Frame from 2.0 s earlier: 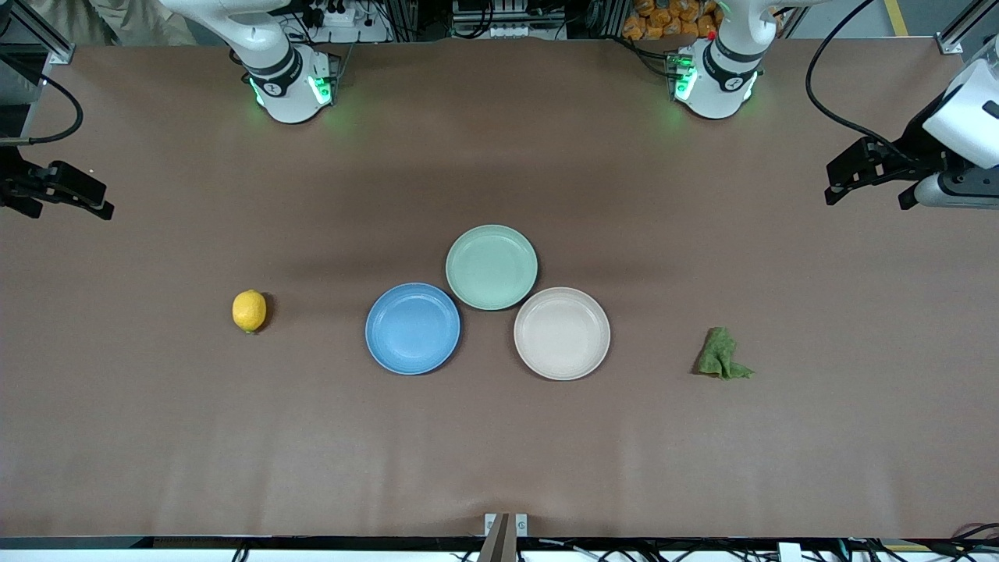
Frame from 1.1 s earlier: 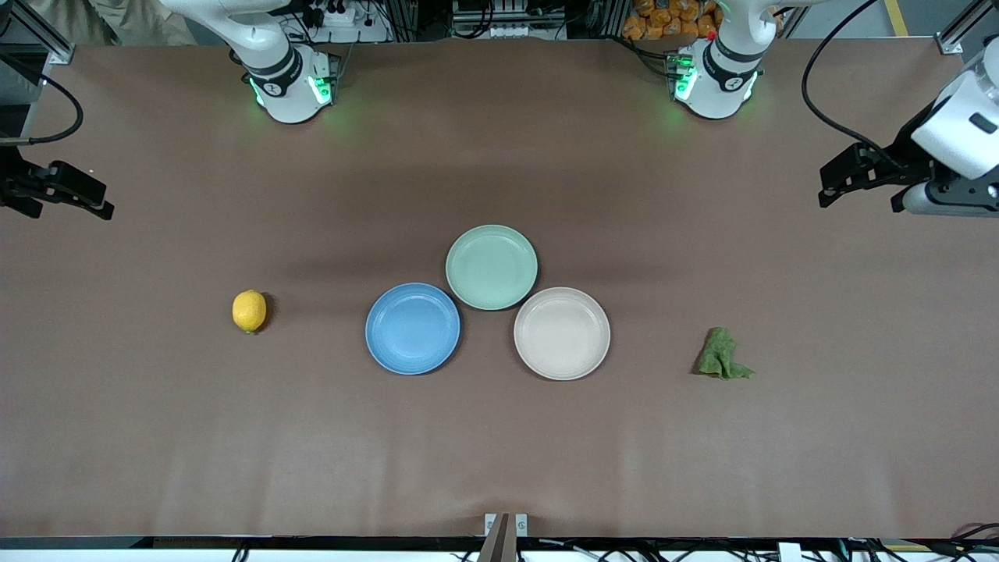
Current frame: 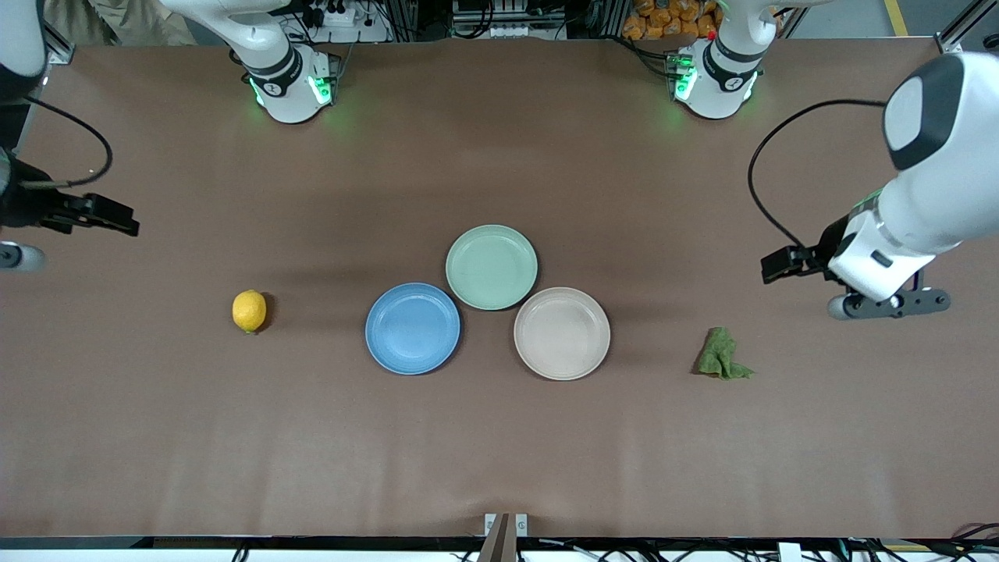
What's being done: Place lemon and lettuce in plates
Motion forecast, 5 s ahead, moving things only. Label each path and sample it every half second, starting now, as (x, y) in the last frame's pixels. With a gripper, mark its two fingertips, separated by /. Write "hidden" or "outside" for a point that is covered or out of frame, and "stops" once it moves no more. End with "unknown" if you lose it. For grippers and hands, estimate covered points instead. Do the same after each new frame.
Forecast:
yellow lemon: (250, 311) (250, 311) (250, 311) (250, 311) (250, 311) (250, 311) (250, 311) (250, 311) (250, 311) (261, 314) (274, 318)
robot's left gripper: (767, 278)/(822, 274) (752, 317)/(804, 311) (737, 349)/(783, 338) (725, 365)/(765, 346) (715, 382)/(750, 360) (710, 381)/(746, 360) (702, 378)/(737, 359) (690, 375)/(725, 357) (690, 373)/(725, 355) (700, 372)/(724, 359) (720, 372)/(721, 371)
robot's right gripper: (73, 227)/(134, 229) (103, 246)/(160, 248) (130, 276)/(183, 278) (158, 293)/(206, 295) (193, 301)/(235, 304) (207, 311)/(248, 314) (219, 317)/(259, 320) (228, 317)/(267, 320) stops

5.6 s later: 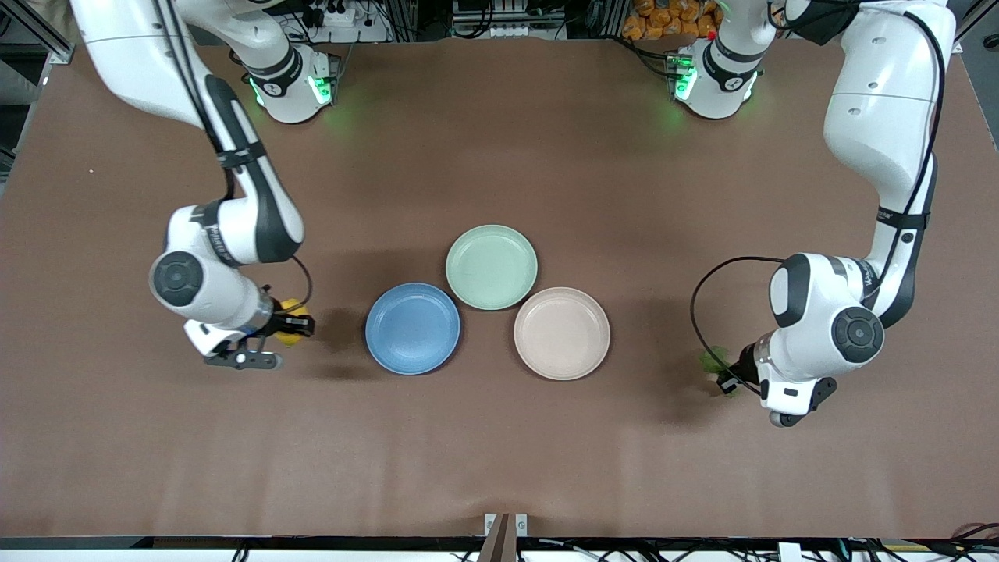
yellow lemon: (289, 322) (347, 324) (386, 330) (406, 329) stops
green lettuce leaf: (723, 367) (686, 365) (639, 355) (588, 334) (576, 338) (559, 334) stops
robot's left gripper: (723, 377)/(724, 376) (687, 374)/(688, 373) (641, 362)/(642, 361) (587, 340)/(588, 340) (576, 338)/(587, 332) (582, 354)/(616, 333) (609, 362)/(650, 345) (665, 347)/(711, 334) (705, 299)/(756, 292) (744, 251)/(798, 245) (772, 246)/(829, 239)
robot's right gripper: (278, 330)/(304, 332) (338, 333)/(365, 334) (375, 340)/(401, 341) (394, 336)/(419, 337) (395, 339)/(420, 340) (386, 341)/(427, 343) (363, 335)/(407, 339) (311, 334)/(359, 334) (251, 334)/(301, 333) (199, 329)/(251, 330) (160, 330)/(214, 333)

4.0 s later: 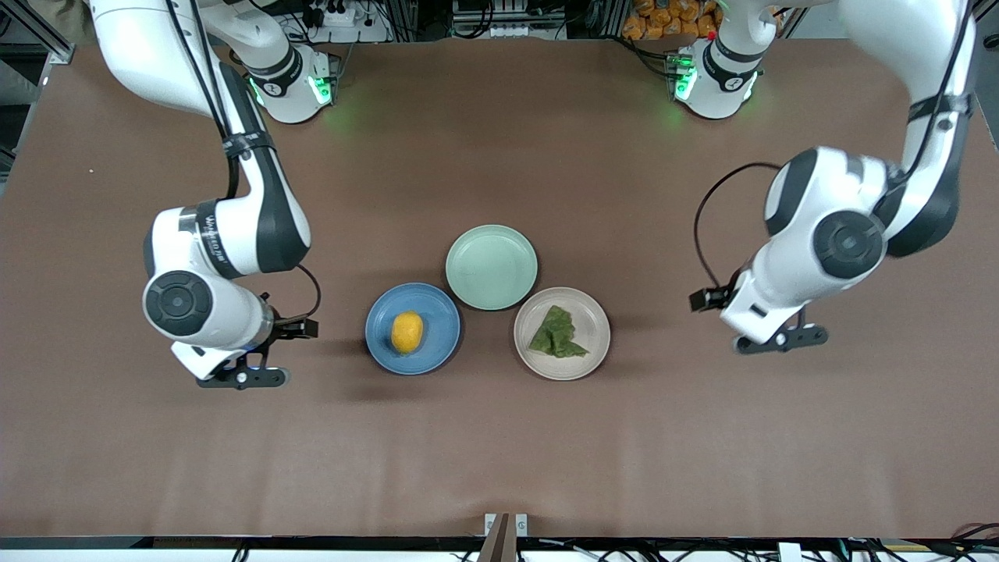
robot's left gripper: (701, 305)/(752, 297) (741, 253)/(795, 246) (770, 246)/(827, 238) (794, 228)/(856, 223) (809, 191)/(874, 187) (820, 177)/(888, 176) (820, 178)/(888, 178) (811, 180)/(878, 180) stops
robot's right gripper: (254, 334)/(304, 333) (203, 329)/(255, 330) (164, 330)/(218, 334) (127, 312)/(182, 318) (121, 271)/(173, 277) (104, 261)/(158, 266) (68, 232)/(126, 237) (28, 194)/(92, 200) (17, 179)/(85, 187) (22, 187)/(90, 194) (39, 195)/(108, 201)

